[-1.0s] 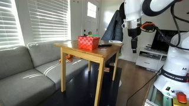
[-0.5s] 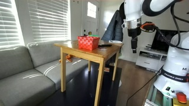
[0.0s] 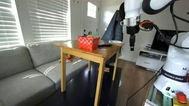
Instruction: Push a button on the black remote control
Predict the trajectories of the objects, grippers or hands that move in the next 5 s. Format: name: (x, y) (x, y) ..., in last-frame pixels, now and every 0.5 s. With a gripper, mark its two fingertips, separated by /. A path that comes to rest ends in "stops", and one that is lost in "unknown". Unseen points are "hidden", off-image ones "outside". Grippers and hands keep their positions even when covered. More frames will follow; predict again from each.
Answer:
gripper: (133, 46)/(132, 50) (123, 38)/(123, 40) (114, 38)/(114, 38) (107, 39)/(107, 39) (103, 42)/(103, 42) (101, 44)/(101, 44) stops

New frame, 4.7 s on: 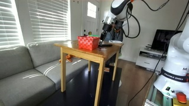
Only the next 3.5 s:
gripper: (100, 44)/(100, 44) (100, 45)/(100, 45) (100, 45)/(100, 45) (101, 45)/(101, 45) (101, 45)/(101, 45) (104, 41)/(104, 41) (111, 37)/(111, 37) (121, 33)/(119, 33)

